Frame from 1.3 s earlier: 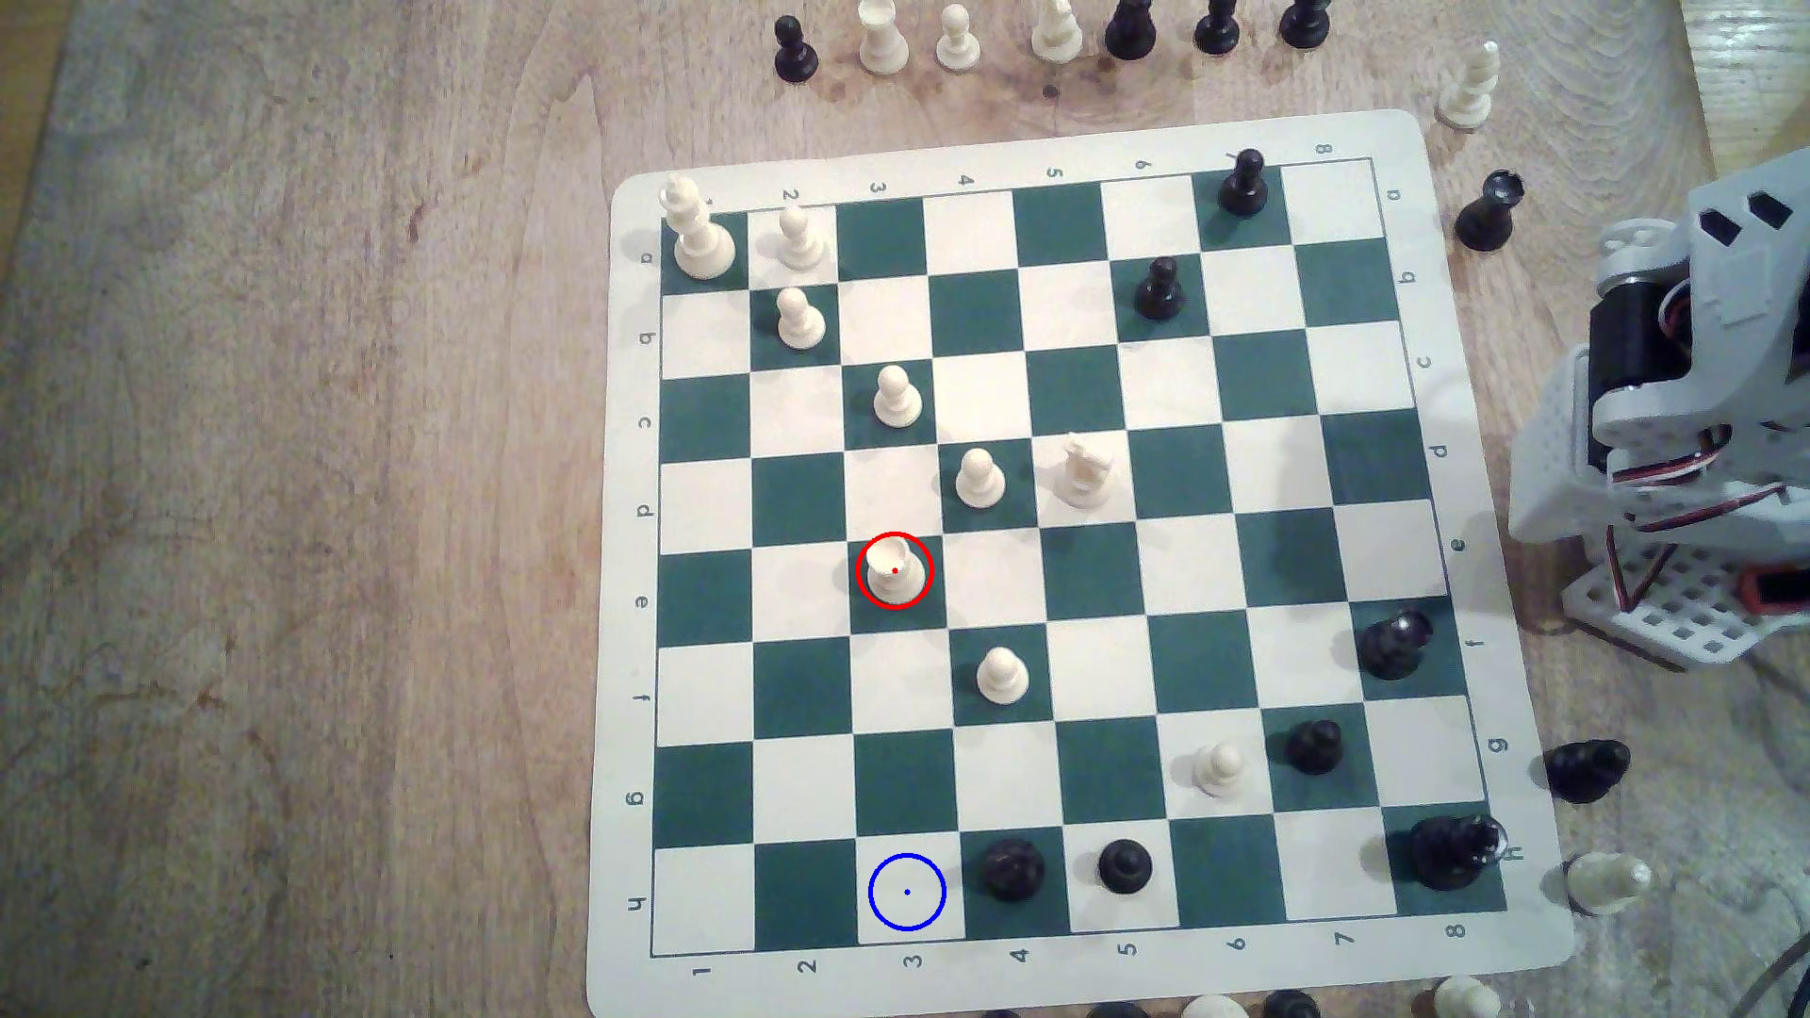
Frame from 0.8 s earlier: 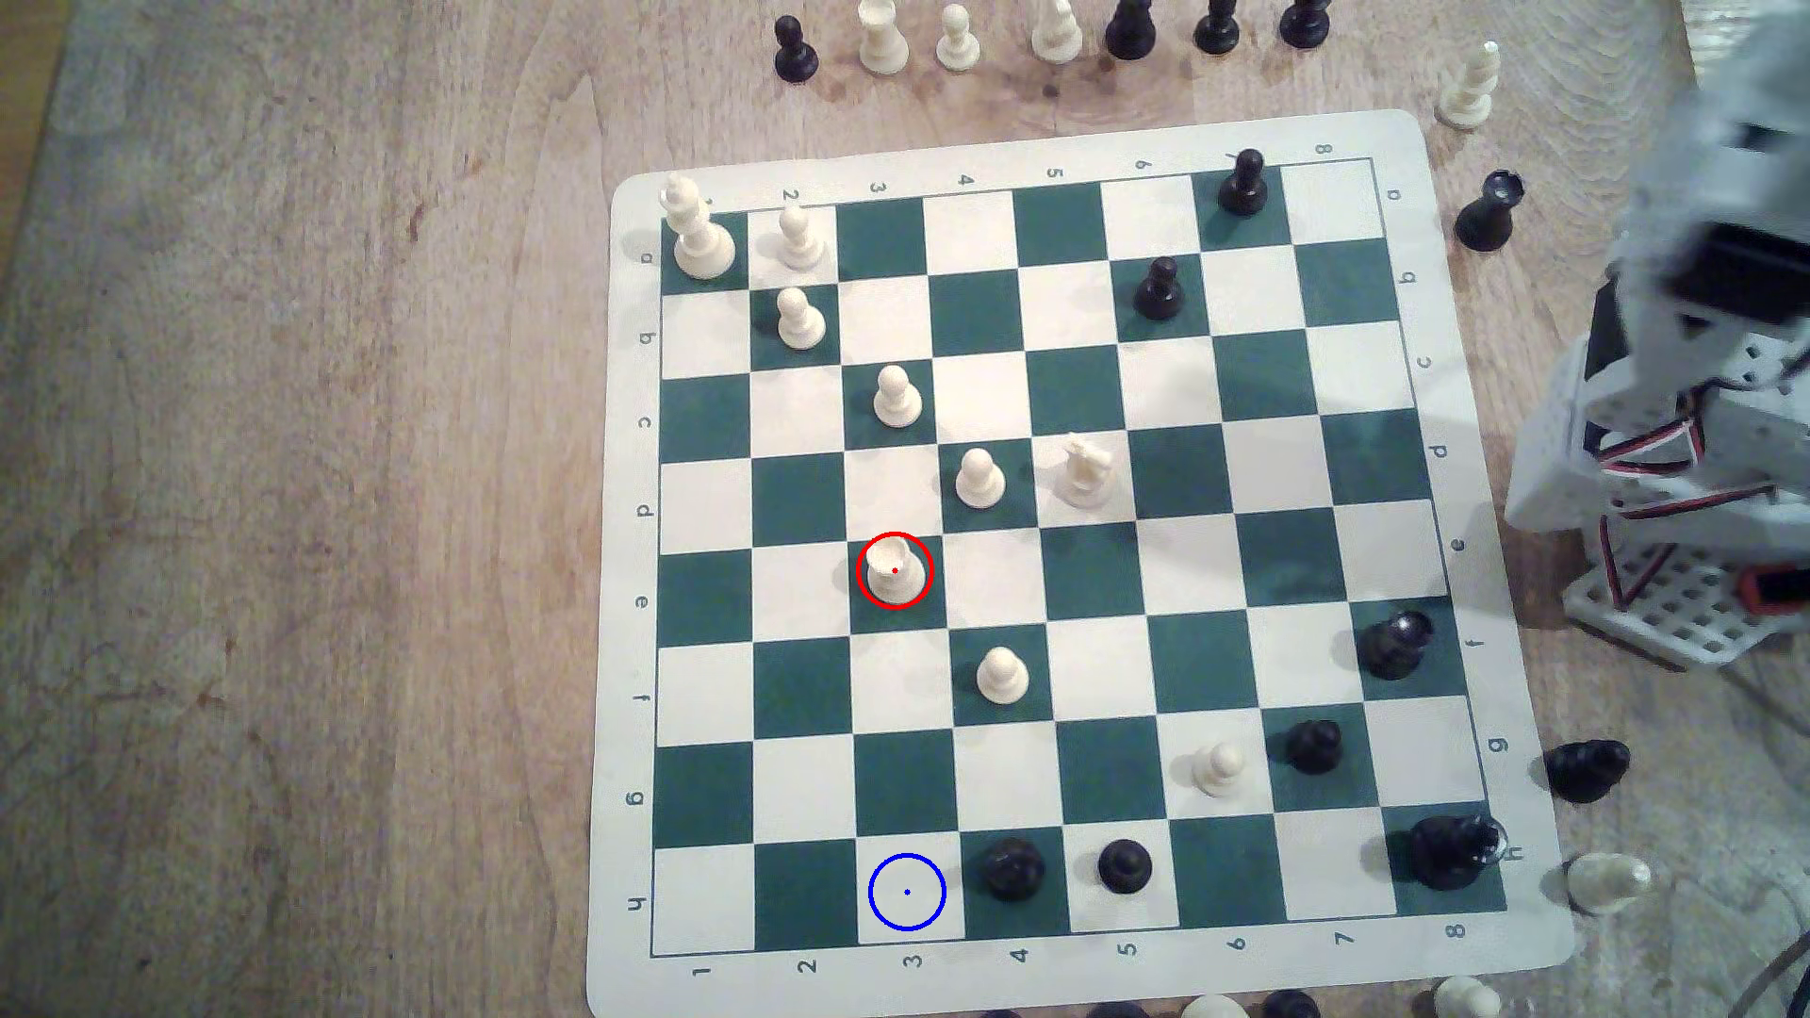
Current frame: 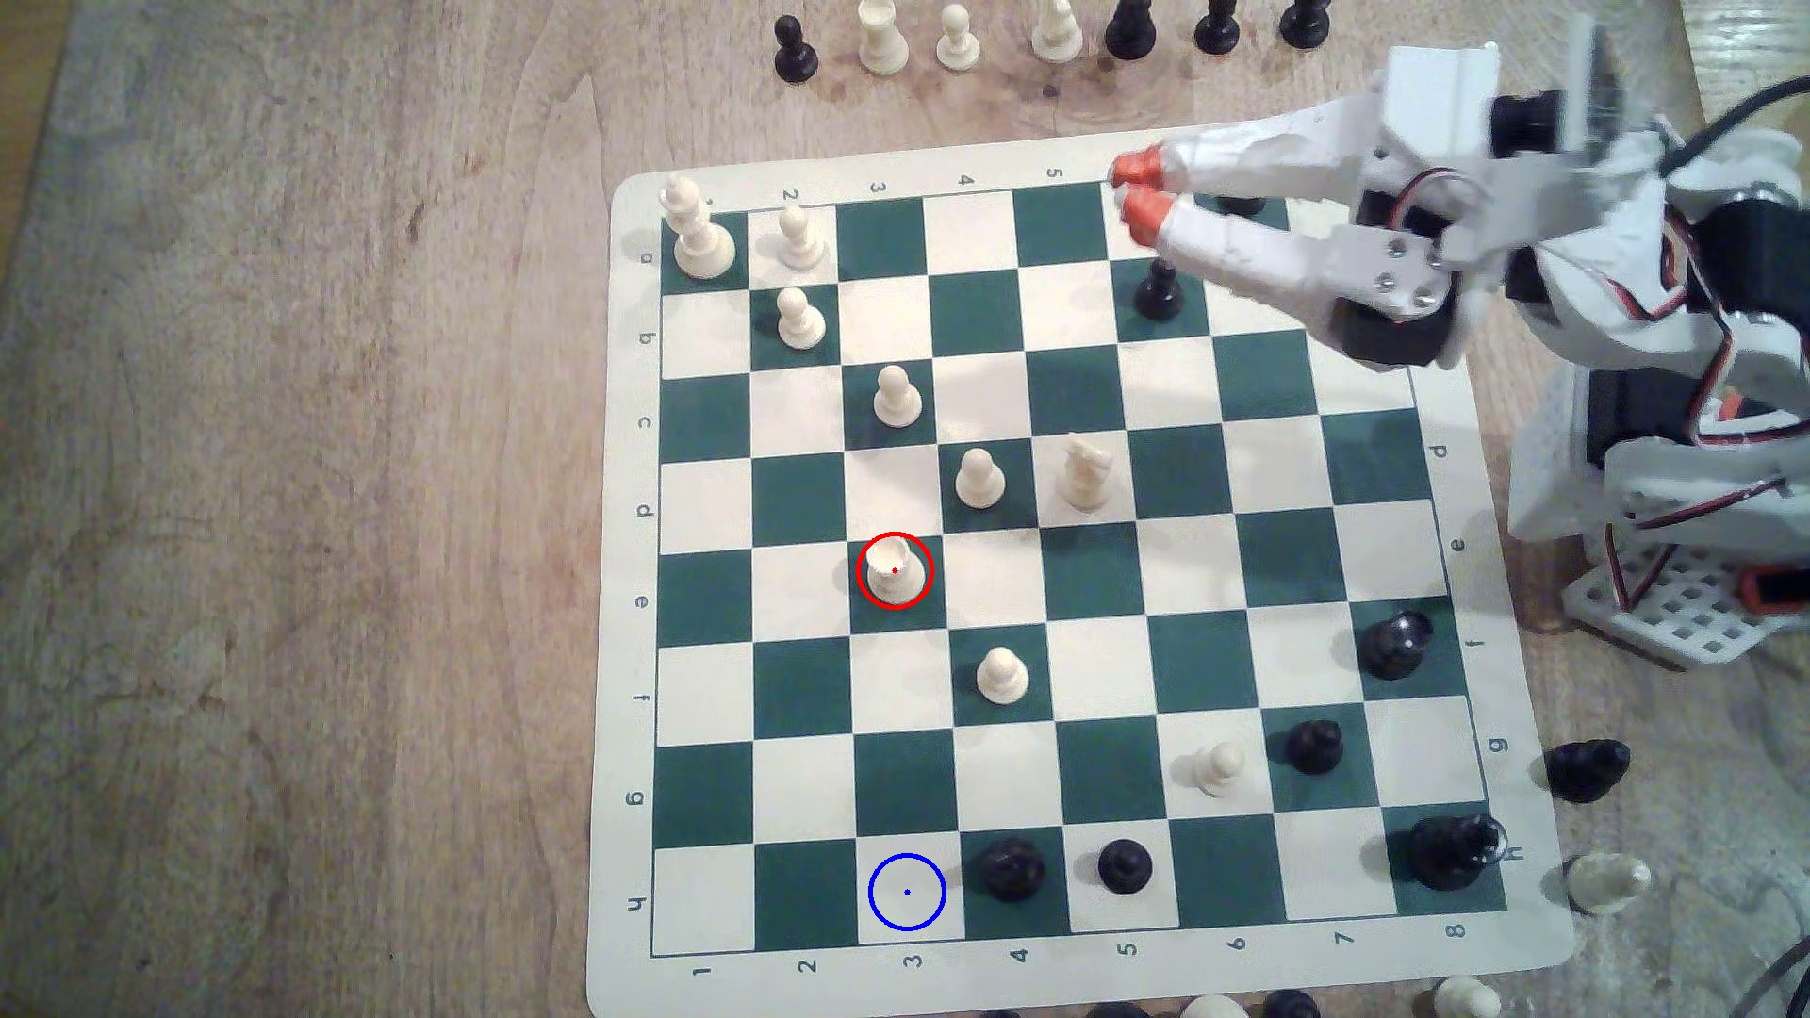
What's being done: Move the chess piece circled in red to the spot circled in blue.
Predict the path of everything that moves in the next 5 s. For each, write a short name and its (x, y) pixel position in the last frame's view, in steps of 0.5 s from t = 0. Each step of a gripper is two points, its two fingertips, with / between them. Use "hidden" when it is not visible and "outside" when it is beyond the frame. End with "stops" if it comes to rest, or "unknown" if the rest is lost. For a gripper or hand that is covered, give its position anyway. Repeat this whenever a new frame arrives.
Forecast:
white rook: (894, 568) (894, 568) (894, 568) (894, 568) (894, 568) (894, 568) hidden hidden hidden hidden (914, 910)
gripper: (1086, 215)/(1086, 216) (994, 379)/(993, 391) (985, 487)/(981, 558) (939, 524)/(940, 593) (903, 543)/(904, 606) (913, 544)/(914, 591) (890, 543)/(891, 581) (893, 555)/(894, 578) (887, 588)/(889, 613) (883, 819)/(891, 846) (899, 877)/(908, 903)

